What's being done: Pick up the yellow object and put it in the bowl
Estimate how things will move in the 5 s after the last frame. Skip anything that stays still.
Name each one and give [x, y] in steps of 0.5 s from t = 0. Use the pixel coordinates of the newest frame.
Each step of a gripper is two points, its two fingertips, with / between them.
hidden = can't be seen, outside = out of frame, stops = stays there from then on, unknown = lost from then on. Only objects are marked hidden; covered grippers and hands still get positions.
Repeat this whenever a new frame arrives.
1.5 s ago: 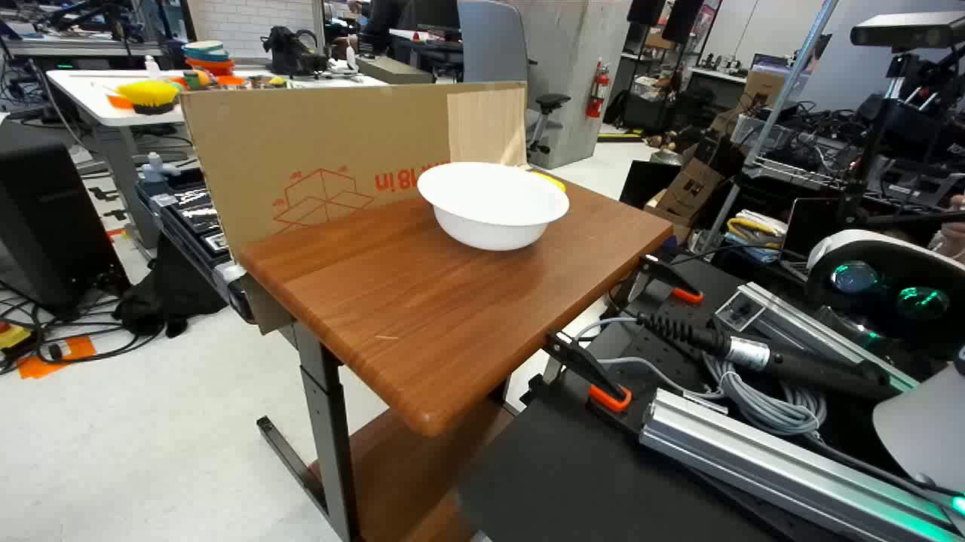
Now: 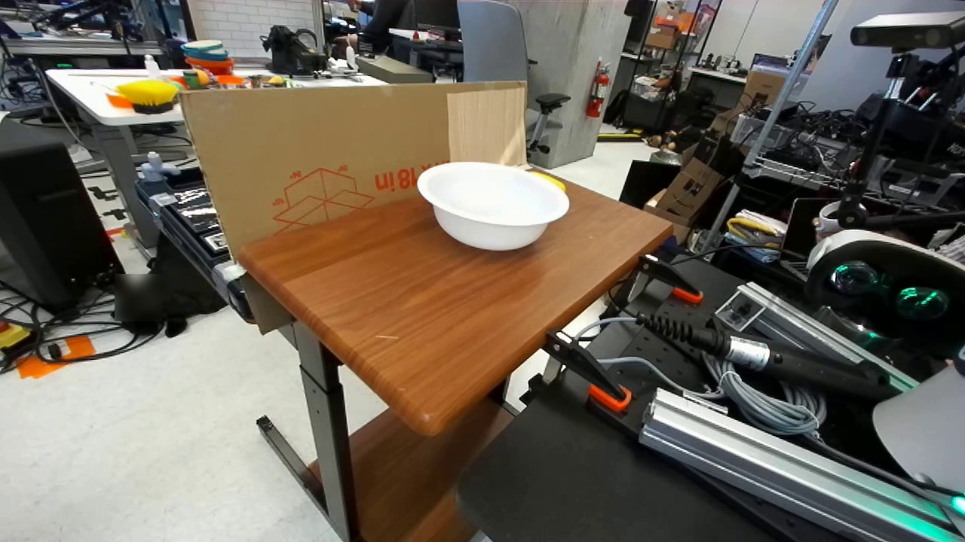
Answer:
yellow toy: [547, 185] [547, 185] [547, 185] [547, 185] [547, 185] [547, 185] [547, 185] [547, 185] [534, 171] [506, 120] [471, 145]
gripper: [631, 16]/outside [600, 63]/[555, 44] [594, 94]/[550, 77] [593, 97]/[551, 84] [559, 126]/[518, 114] [563, 163]/[522, 154] [565, 181]/[525, 173] [559, 191]/[528, 186] [539, 176]/[526, 173] [508, 122]/[494, 117] [475, 148]/[458, 143]

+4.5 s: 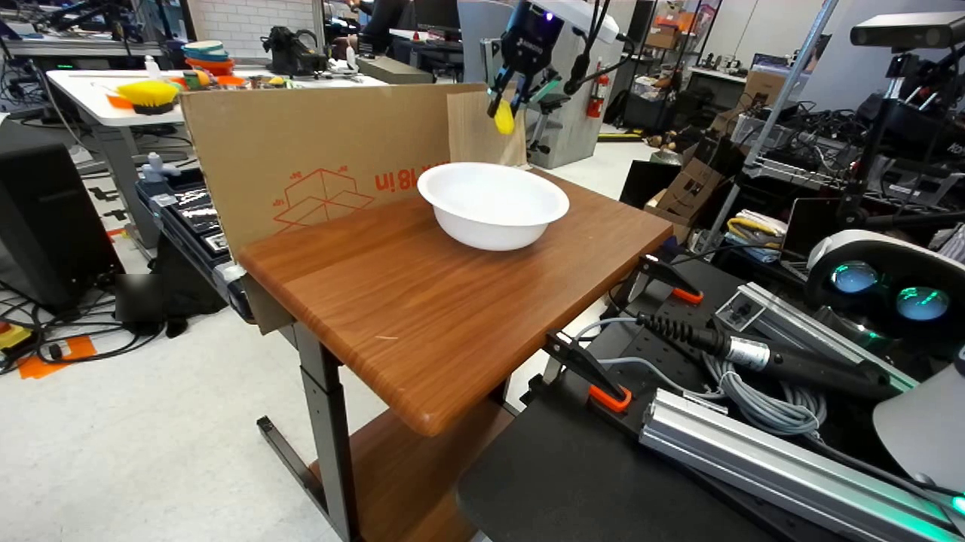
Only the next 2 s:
yellow toy: [504, 116] [468, 147] [454, 187] [475, 201] [470, 214]
gripper: [507, 122]/[491, 116] [473, 150]/[456, 146] [460, 189]/[441, 185] [485, 203]/[464, 199] [508, 177]/[457, 165]

